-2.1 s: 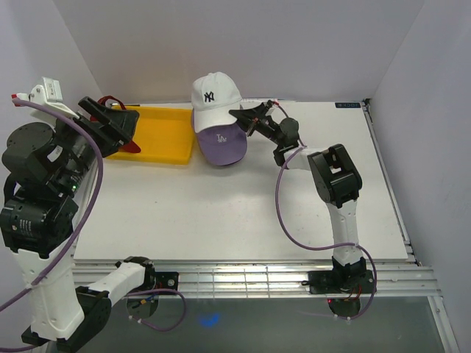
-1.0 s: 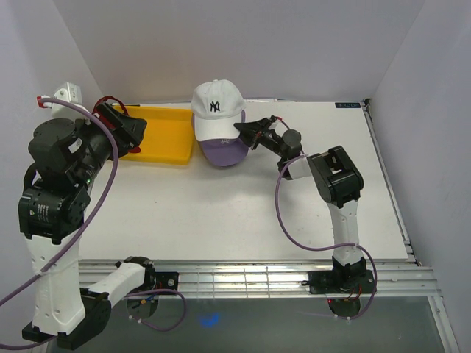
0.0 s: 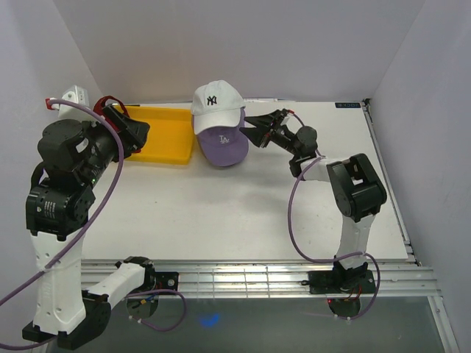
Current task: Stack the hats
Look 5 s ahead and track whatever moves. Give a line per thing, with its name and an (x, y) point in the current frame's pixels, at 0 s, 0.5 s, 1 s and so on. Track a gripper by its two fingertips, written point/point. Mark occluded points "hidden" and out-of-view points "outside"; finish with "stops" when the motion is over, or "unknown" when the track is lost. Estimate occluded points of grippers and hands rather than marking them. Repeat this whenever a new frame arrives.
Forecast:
white NY cap: (218, 106) (218, 106) (218, 106) (218, 106) (217, 106) (216, 105) (214, 100) (210, 95) (211, 94) (216, 102) (221, 118)
robot's right gripper: (244, 118)/(240, 127) (242, 123)/(242, 134) (214, 127)/(220, 140) (208, 122)/(214, 135) (210, 124)/(213, 132) (210, 123)/(210, 124) (207, 118)/(207, 118) (205, 110)/(205, 111) (207, 112)/(207, 113) (215, 123)/(215, 123) (222, 140)/(222, 141)

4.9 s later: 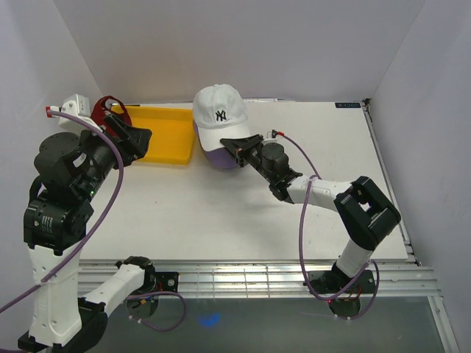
white NY cap: (221, 117) (222, 124) (222, 127) (222, 129) stops
robot's left gripper: (131, 137)/(149, 130) (131, 138)/(150, 131) (132, 140)/(151, 133) (133, 140)/(152, 133) (132, 140)/(152, 133) (133, 141)/(152, 134) (134, 141)/(154, 134) (126, 133)/(148, 122) (104, 138)/(119, 126) (111, 138)/(116, 134) (117, 135)/(117, 135)
robot's right gripper: (221, 140)/(221, 141) (226, 149)/(226, 150) (227, 155)/(227, 155) (228, 159)/(228, 160) (229, 161)/(229, 162) (233, 168)/(234, 175) (240, 178)/(244, 189) (252, 188)/(258, 197) (259, 193)/(267, 197) (264, 202)/(273, 205) (263, 202)/(272, 205)

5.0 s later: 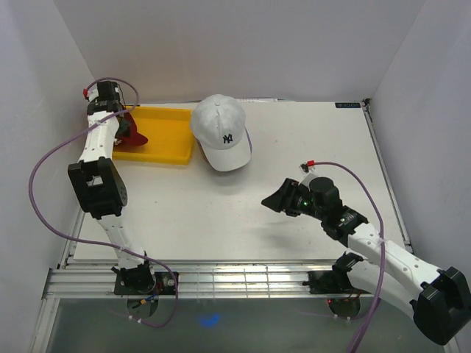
red LA cap: (119, 124) (122, 115) (125, 108) (129, 117) (134, 127) (139, 128) (141, 131) (140, 136) (137, 140) (144, 133) (187, 75)
robot's left gripper: (117, 134)/(117, 134) (116, 126)/(116, 126) (115, 123)/(115, 123) (119, 137)/(119, 137) (124, 148)/(124, 148) (128, 151)/(128, 151) (132, 151)/(132, 151) (131, 149)/(136, 145) (122, 127)/(135, 118) (110, 94)/(123, 84) (128, 128)/(138, 120)
robot's right gripper: (262, 201)/(272, 204) (236, 186)/(247, 183) (178, 164)/(191, 153) (144, 179)/(156, 162) (132, 178)/(144, 160) (130, 171)/(140, 154) (136, 158)/(137, 156) (139, 156)/(139, 156) (143, 154)/(143, 153) (160, 134)/(160, 134) (209, 78)/(209, 78)

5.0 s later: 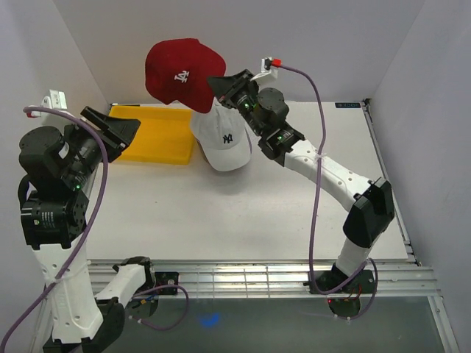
red LA cap: (185, 74) (218, 88) (226, 88) (222, 106) (218, 117) (218, 120) (218, 120) (217, 122) (219, 127) stops
robot's left gripper: (128, 128)/(138, 120) (142, 139)/(152, 132) (145, 141)/(155, 134) (146, 143)/(156, 136) (148, 145)/(158, 138) stops
robot's right gripper: (209, 78)/(209, 78) (247, 101)/(247, 101) (252, 104)/(252, 104) (245, 122)/(245, 122) (241, 135)/(241, 135) (240, 137)/(240, 137) (240, 137)/(240, 137) (239, 140)/(239, 140) (241, 147)/(241, 147) (241, 150)/(241, 150) (240, 152)/(240, 159)

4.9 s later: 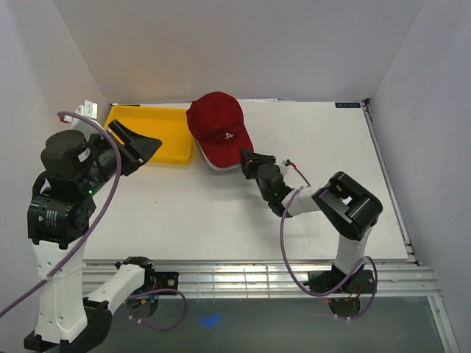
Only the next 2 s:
robot's left gripper: (150, 147)/(161, 141) (150, 148)/(161, 141) (152, 148)/(162, 141) (163, 161)/(174, 155) (165, 161)/(177, 156)
robot's right gripper: (241, 150)/(240, 152) (240, 156)/(240, 164) (240, 156)/(243, 169) (269, 163)/(279, 176) (292, 179)/(311, 184)

